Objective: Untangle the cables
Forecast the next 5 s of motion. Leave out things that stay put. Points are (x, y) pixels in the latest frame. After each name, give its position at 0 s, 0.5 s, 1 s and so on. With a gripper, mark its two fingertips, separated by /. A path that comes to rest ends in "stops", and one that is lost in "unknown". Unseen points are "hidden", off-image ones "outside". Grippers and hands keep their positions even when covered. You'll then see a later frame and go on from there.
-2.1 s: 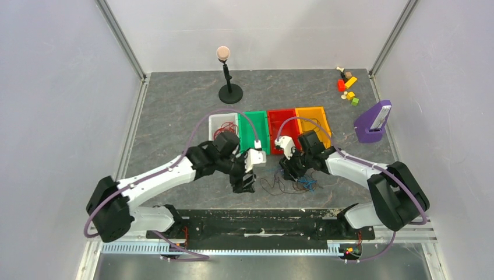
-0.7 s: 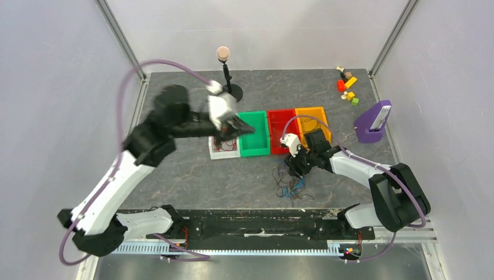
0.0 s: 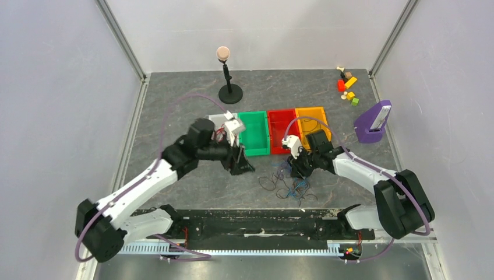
black cable: (276, 183) (277, 183) (278, 179) (277, 172) (268, 155) (248, 132) (244, 118) (254, 130) (252, 121) (251, 120) (232, 101)
light violet-blue cable: (295, 186) (295, 186) (295, 185) (296, 183) (292, 180) (292, 178) (302, 176) (302, 178) (302, 178) (303, 179) (306, 182)
dark brown cable: (299, 193) (299, 193) (299, 193) (298, 191) (290, 186) (290, 186) (303, 190) (301, 193) (301, 193) (301, 193) (305, 194)
bright blue cable: (296, 189) (296, 189) (296, 187) (296, 185) (293, 181) (290, 177) (300, 175) (300, 177) (301, 176) (303, 177) (306, 182)
dark purple cable: (291, 178) (291, 178) (294, 180) (295, 181) (291, 178) (293, 176) (303, 173) stops
robot's left gripper: (247, 158)/(255, 168) (257, 173)/(261, 187) (266, 180)/(266, 180) (273, 157)/(273, 157) (260, 120)/(260, 120) (220, 57)/(220, 57) (234, 76)/(234, 76) (247, 96)/(247, 96) (246, 93)/(246, 93) (245, 92)/(245, 92) (223, 68)/(223, 68)
robot's right gripper: (291, 175)/(294, 171) (290, 175)/(292, 171) (287, 176)/(295, 164) (278, 171)/(287, 158) (282, 174)/(290, 164) (296, 171)/(296, 170) (296, 171)/(302, 158) (288, 155)/(298, 138) (280, 165)/(285, 153) (280, 169)/(284, 158) (299, 172)/(299, 172)

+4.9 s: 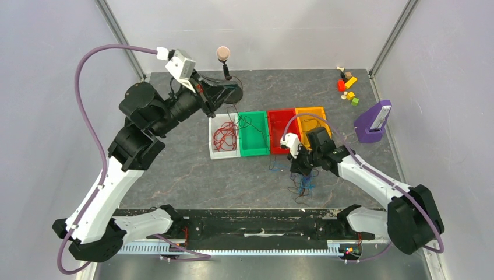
black cable: (246, 117) (203, 81) (219, 87) (258, 104) (257, 120) (254, 130) (254, 136) stops
light violet-blue cable: (304, 181) (308, 183) (309, 180) (310, 179) (310, 179) (310, 179) (310, 179) (310, 179) (310, 179) (310, 179) (299, 164)
dark brown cable: (301, 193) (311, 195) (311, 194) (311, 193) (311, 193) (311, 193) (311, 193) (311, 193) (311, 193) (311, 194) (299, 183)
bright blue cable: (305, 180) (306, 184) (306, 183) (306, 182) (306, 182) (306, 182) (306, 182) (306, 182) (306, 182) (308, 179) (311, 172)
dark purple cable: (304, 176) (309, 175) (311, 171) (311, 169) stops
robot's left gripper: (237, 82)/(237, 82) (183, 36)/(183, 36) (225, 60)/(225, 60) (259, 93)/(259, 93) (256, 102)/(256, 102) (251, 105)/(251, 105) (256, 128)/(256, 128) (250, 109)/(260, 119) (278, 159)/(279, 172) (295, 182)/(292, 193) (290, 167)/(290, 167)
robot's right gripper: (291, 170)/(291, 170) (307, 178)/(307, 177) (290, 155)/(300, 136) (292, 152)/(306, 135) (293, 155)/(306, 138) (300, 151)/(316, 137) (307, 150)/(323, 137) (314, 157)/(327, 143) (314, 178)/(324, 167) (314, 175)/(323, 168) (318, 171)/(324, 165)

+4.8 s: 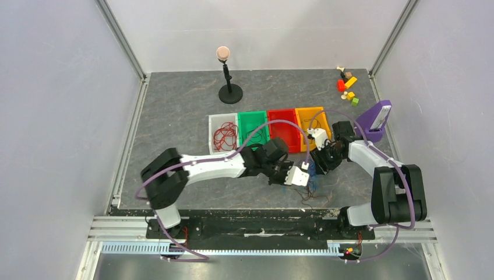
light violet-blue cable: (310, 179) (281, 139) (279, 132) (277, 125) (284, 124) (281, 126) (283, 125) (286, 123) (281, 128) stops
dark brown cable: (311, 195) (278, 163) (270, 173) (261, 184) (257, 190) stops
robot's left gripper: (291, 183)/(291, 183) (275, 125)/(275, 125) (266, 104)/(266, 104) (272, 107)/(272, 107) (282, 104)/(282, 104) (281, 112)/(281, 112) (293, 105)/(293, 105) (286, 114)/(286, 114) (277, 113)/(290, 120) (248, 171)/(242, 186) (235, 163)/(233, 178)
robot's right gripper: (317, 172)/(324, 167) (319, 169)/(325, 163) (311, 169)/(322, 156) (292, 159)/(300, 140) (301, 157)/(313, 144) (311, 153)/(326, 142) (313, 155)/(328, 143) (314, 157)/(329, 145) (315, 163)/(328, 151) (298, 175)/(305, 163) (269, 183)/(273, 170)

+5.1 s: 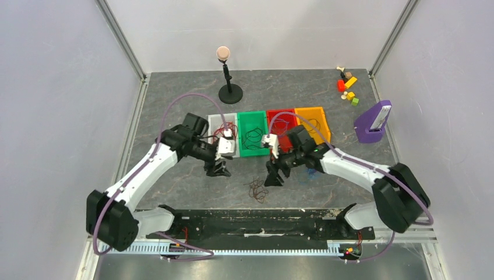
dark brown cable: (257, 190) (257, 190) (254, 181) (249, 169) (244, 161) (245, 158) (257, 126) (259, 127) (258, 128) (257, 132) (256, 135)
robot's left gripper: (233, 160)/(231, 175) (227, 146)/(231, 160) (226, 148)/(229, 164) (228, 161)/(227, 180) (233, 159)/(232, 178) (237, 171)/(237, 171) (218, 174)/(218, 174) (233, 148)/(233, 148) (250, 118)/(250, 118) (249, 119)/(249, 119) (243, 117)/(251, 128)
robot's right gripper: (265, 184)/(268, 171) (252, 184)/(252, 182) (243, 163)/(243, 163) (243, 156)/(243, 156) (241, 147)/(241, 147) (240, 145)/(240, 145) (308, 76)/(308, 75) (300, 86)/(300, 86) (265, 106)/(265, 106) (254, 120)/(254, 120) (261, 122)/(270, 113)

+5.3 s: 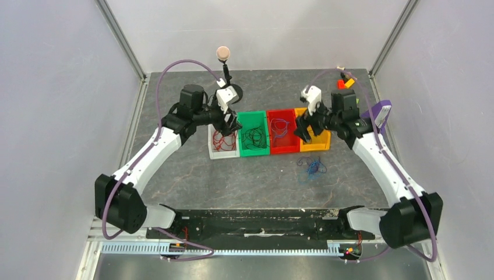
bright blue cable: (313, 169) (313, 169) (298, 163) (282, 152) (269, 138) (269, 131) (268, 154) (269, 159) (270, 164) (269, 164) (274, 129)
dark purple cable: (312, 165) (312, 165) (295, 166) (273, 168) (255, 172) (249, 181) (255, 171) (258, 172) (261, 174) (262, 174) (265, 170)
robot's left gripper: (233, 113)/(242, 126) (237, 124)/(244, 138) (245, 140)/(247, 157) (269, 143)/(269, 164) (260, 173)/(260, 176) (248, 178)/(248, 178) (262, 154)/(262, 154) (267, 154)/(267, 154) (269, 155)/(269, 155) (271, 159)/(271, 159) (269, 159)/(270, 163)
robot's right gripper: (294, 132)/(306, 118) (317, 168)/(321, 162) (302, 150)/(302, 150) (282, 136)/(282, 136) (282, 105)/(282, 105) (291, 94)/(291, 94) (273, 150)/(274, 150) (267, 147)/(267, 146) (264, 143)/(264, 142) (262, 143)/(262, 141) (262, 139)/(262, 139)

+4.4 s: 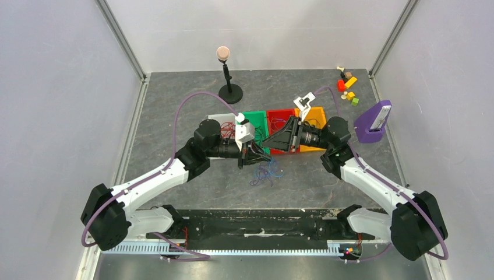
bright blue cable: (268, 170) (273, 136) (279, 109) (280, 116) (281, 124) stops
dark purple cable: (262, 175) (264, 171) (266, 168) (266, 168) (266, 168) (266, 168) (266, 168) (266, 168) (266, 168) (267, 165) (271, 153)
robot's left gripper: (271, 158)/(271, 158) (270, 159)/(270, 161) (256, 177)/(256, 183) (252, 173)/(253, 181) (251, 170)/(252, 179) (250, 169)/(251, 178) (248, 168)/(250, 177) (246, 169)/(250, 178) (248, 169)/(252, 177) (255, 168)/(255, 168) (235, 160)/(235, 160)
robot's right gripper: (262, 143)/(262, 142) (261, 142)/(261, 142) (274, 103)/(274, 103) (271, 106)/(271, 105) (274, 115)/(275, 115) (275, 125)/(277, 124) (276, 131)/(285, 120) (279, 162)/(284, 154) (281, 163)/(287, 157) (282, 162)/(283, 162) (304, 141)/(305, 141)

